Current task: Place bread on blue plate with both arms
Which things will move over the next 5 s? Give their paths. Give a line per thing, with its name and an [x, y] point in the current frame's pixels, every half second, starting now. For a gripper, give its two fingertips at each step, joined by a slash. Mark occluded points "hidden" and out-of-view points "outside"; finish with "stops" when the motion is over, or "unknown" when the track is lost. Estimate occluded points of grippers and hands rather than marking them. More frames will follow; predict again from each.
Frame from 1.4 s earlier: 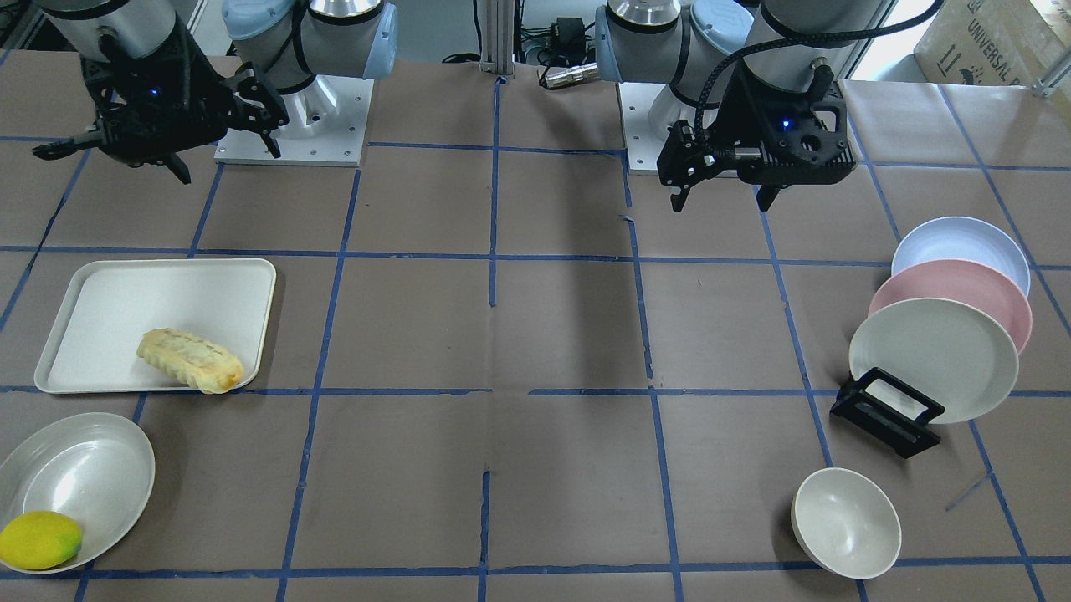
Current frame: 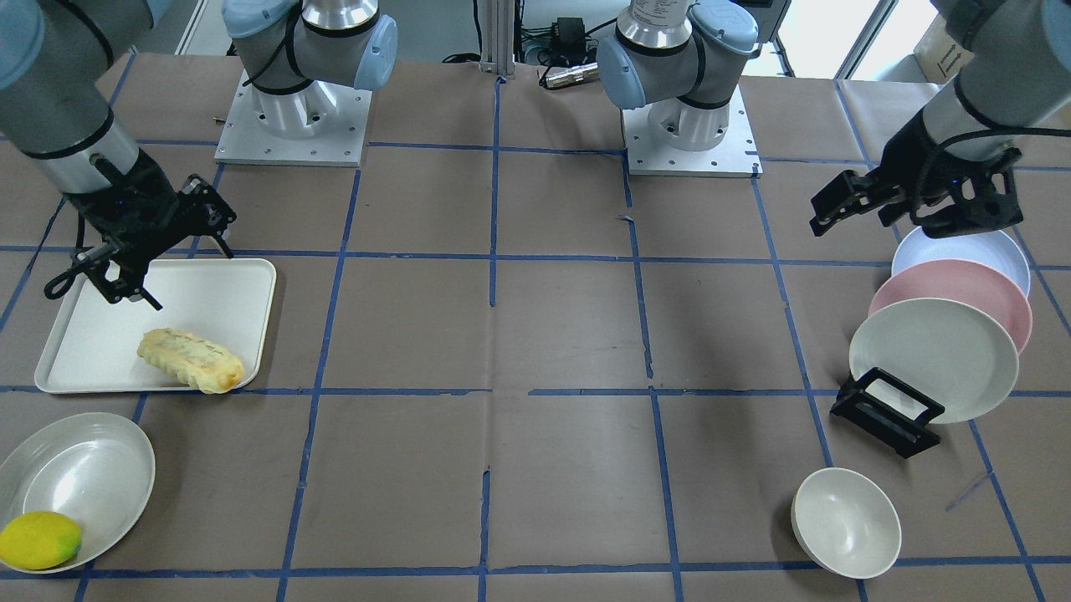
yellow bread: [191, 360] [191, 360] [191, 360] [190, 355] [189, 349] [188, 344] [181, 264] [186, 179] [227, 170] [235, 172] [237, 173]
blue plate: [961, 264] [961, 264] [961, 264] [961, 264] [961, 264] [961, 264] [961, 263] [963, 261] [983, 246] [995, 196] [934, 168]
robot's left gripper: [876, 222]/[814, 231] [988, 199]/[932, 201] [1063, 199]/[1011, 195] outside/[1038, 250] [1050, 298]/[1008, 287] [1034, 305]/[996, 293] [1015, 299]/[993, 291] [1011, 292]/[1005, 290] [1040, 270]/[1036, 268] [1066, 211]/[1062, 210] [1030, 164]/[1025, 163]
robot's right gripper: [228, 253]/[161, 298] [194, 332]/[139, 384] [216, 338]/[169, 388] [226, 332]/[180, 378] [211, 349]/[187, 370] [184, 345]/[181, 348] [172, 264]/[168, 267] [176, 175]/[170, 179] [222, 161]/[215, 165] stops

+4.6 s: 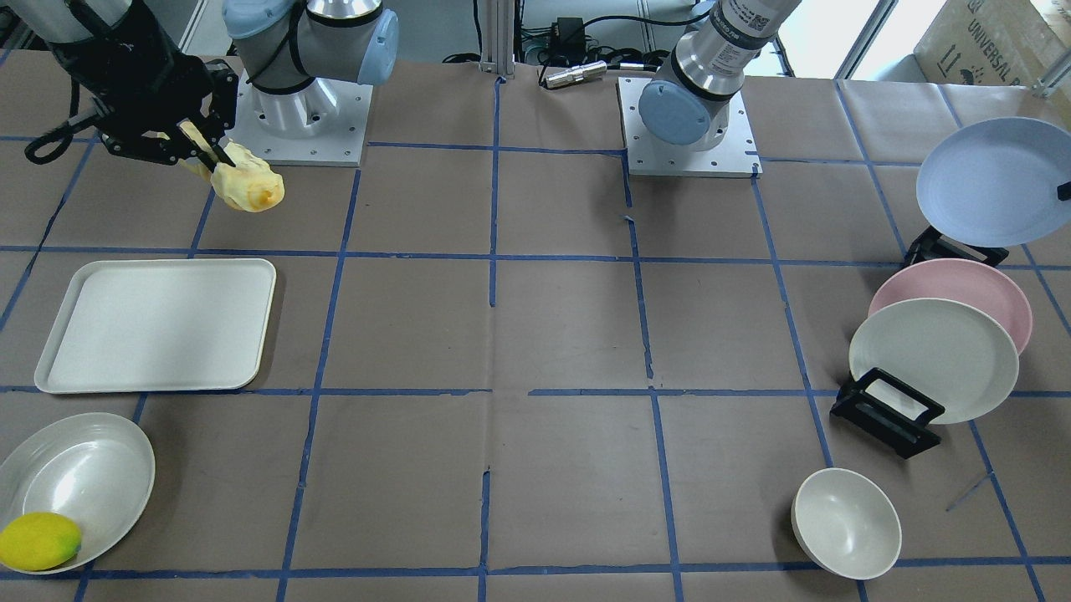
yellow bread: [236, 172] [237, 173] [239, 180] [240, 189] [250, 201] [294, 226] [340, 252] [417, 319] [464, 367] [466, 385] [467, 395]
blue plate: [997, 182] [915, 164] [797, 189] [659, 239] [543, 286] [511, 323] [480, 358] [481, 363] stops
robot's left gripper: [1065, 197]/[1061, 196] [1004, 160]/[999, 159] [867, 201]/[862, 199] [710, 253]/[705, 252] [592, 298]/[586, 297] [542, 336]/[538, 336] [542, 365]/[533, 364] [598, 376]/[553, 371] [715, 315]/[653, 309] [765, 241]/[692, 235] [774, 214]/[695, 208]
robot's right gripper: [228, 165]/[219, 171] [228, 167]/[218, 173] [231, 167]/[220, 174] [233, 183]/[221, 191] [232, 187]/[219, 196] [241, 187]/[229, 194] [329, 242]/[318, 249] [425, 323]/[415, 330] [464, 348]/[451, 357] [485, 352]/[438, 383] [398, 333]/[335, 367]

